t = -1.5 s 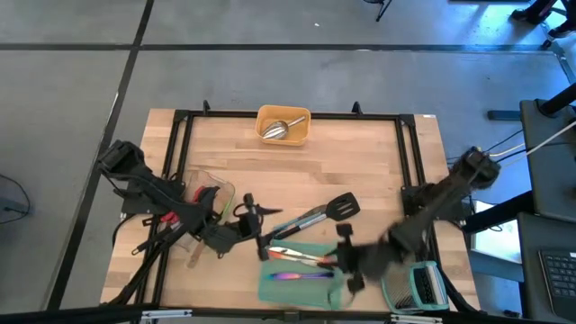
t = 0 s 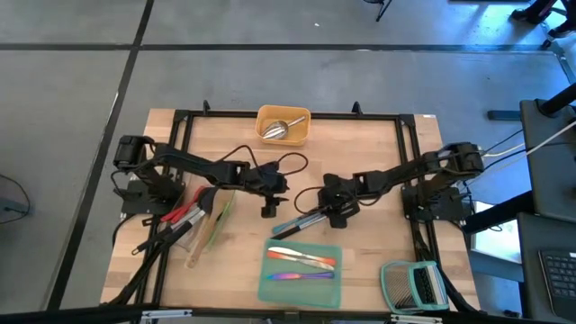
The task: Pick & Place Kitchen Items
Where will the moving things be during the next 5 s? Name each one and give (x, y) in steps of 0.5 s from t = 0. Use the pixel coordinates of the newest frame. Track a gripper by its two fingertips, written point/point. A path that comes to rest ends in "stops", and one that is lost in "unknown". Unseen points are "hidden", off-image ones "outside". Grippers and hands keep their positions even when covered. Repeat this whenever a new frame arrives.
teal-handled black knife: (300, 218) (304, 200) (308, 183) (305, 179) (306, 178) (307, 178) (305, 178) (302, 178) stops
robot's left gripper: (289, 190)/(289, 200) (290, 189)/(289, 199) (289, 181)/(288, 191) (286, 171)/(287, 180) (291, 175)/(292, 184) (293, 173)/(293, 181) (289, 175)/(290, 183) (293, 177)/(293, 185) (292, 177)/(293, 185) (298, 180)/(298, 188) (272, 192)/(271, 200)
robot's right gripper: (320, 210)/(320, 205) (317, 201)/(317, 197) (315, 180)/(316, 176) (303, 193)/(302, 188) (308, 187)/(307, 182) (310, 177)/(310, 172) (311, 178)/(311, 173) (309, 179)/(309, 174) (309, 179)/(310, 174) (310, 175)/(311, 170) (313, 176)/(314, 172)

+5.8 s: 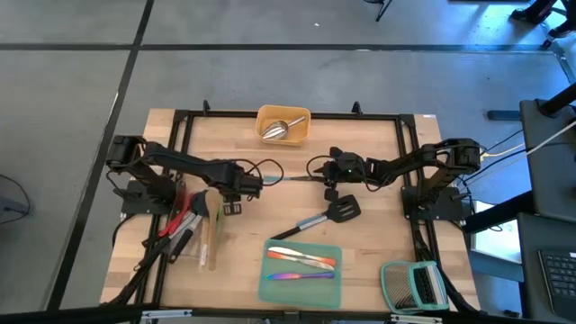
clear container with utensils: (195, 221) (195, 221) (195, 221) (195, 221) (195, 221) (195, 221) (200, 223) (204, 224) (211, 226) (201, 240) (199, 250)
robot's left gripper: (233, 187)/(233, 193) (217, 159)/(218, 164) (202, 166)/(203, 170) (189, 176)/(190, 178) (198, 175)/(198, 176) (210, 169)/(211, 180) (210, 174)/(211, 185) (209, 184)/(209, 185) (211, 187)/(211, 187) (206, 200)/(206, 200) (203, 210)/(203, 210)

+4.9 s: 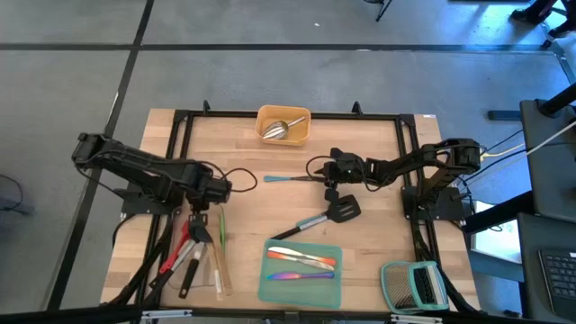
clear container with utensils: (200, 249) (197, 258) (196, 265) (198, 257) stops
robot's left gripper: (204, 208)/(204, 208) (201, 217)/(201, 217) (203, 223)/(203, 224) (217, 210)/(217, 216) (260, 176)/(261, 185) (274, 154)/(275, 162) (294, 171)/(294, 178) (291, 173)/(291, 180) (287, 177)/(287, 182) stops

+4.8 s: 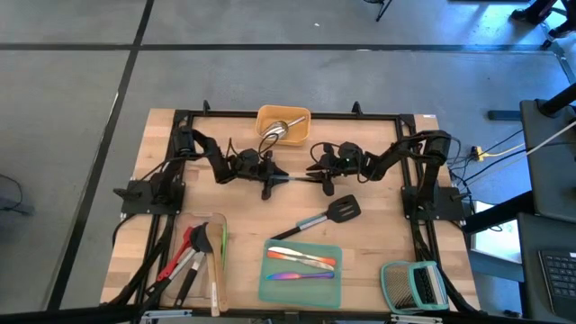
robot's right gripper: (306, 174)/(307, 169) (306, 175)/(307, 171) (305, 180)/(306, 176) (306, 181)/(306, 176) (306, 184)/(306, 176) (306, 184)/(306, 176) (305, 188)/(306, 183) (305, 184)/(305, 184) (302, 185)/(302, 185) stops

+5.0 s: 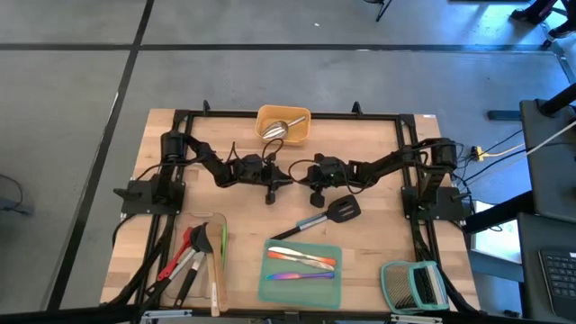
teal-handled black knife: (302, 182) (302, 181) (302, 185) (302, 189) (305, 212) (309, 251) (312, 280) (311, 293) (306, 297) (304, 294) (302, 292)
robot's left gripper: (293, 180)/(293, 183) (290, 181)/(290, 184) (291, 182)/(291, 184) (290, 180)/(290, 182) (296, 210)/(296, 213) (294, 244)/(294, 246) (300, 278)/(300, 281) (297, 287)/(298, 290) (291, 293)/(292, 296) stops
robot's right gripper: (299, 182)/(299, 182) (299, 181)/(299, 181) (298, 182)/(298, 178) (310, 184)/(312, 173) (326, 185)/(329, 174) (333, 194)/(334, 182) (336, 213)/(335, 201) (341, 227)/(339, 214) (344, 232)/(341, 219) stops

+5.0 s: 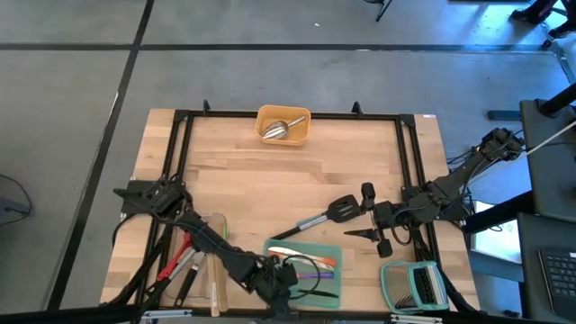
black slotted spatula: (325, 217) (325, 217) (325, 217) (325, 217) (325, 217) (325, 217) (325, 217) (325, 217) (324, 214) (320, 208) (317, 201)
robot's left gripper: (290, 290)/(290, 293) (287, 288)/(287, 291) (285, 289)/(286, 293) (285, 289)/(285, 292) (298, 273)/(298, 277) (299, 222)/(299, 224) (298, 205)/(298, 207) (304, 189)/(304, 191) (301, 187)/(301, 189) (305, 194)/(305, 196) (305, 202)/(305, 204)
robot's right gripper: (344, 233)/(341, 220) (344, 233)/(341, 220) (344, 233)/(341, 220) (344, 233)/(341, 220) (344, 233)/(341, 220) (328, 225)/(327, 213) (325, 202)/(327, 191) (325, 204)/(326, 195) (326, 211)/(326, 201) (326, 219)/(325, 209) (319, 209)/(320, 200)

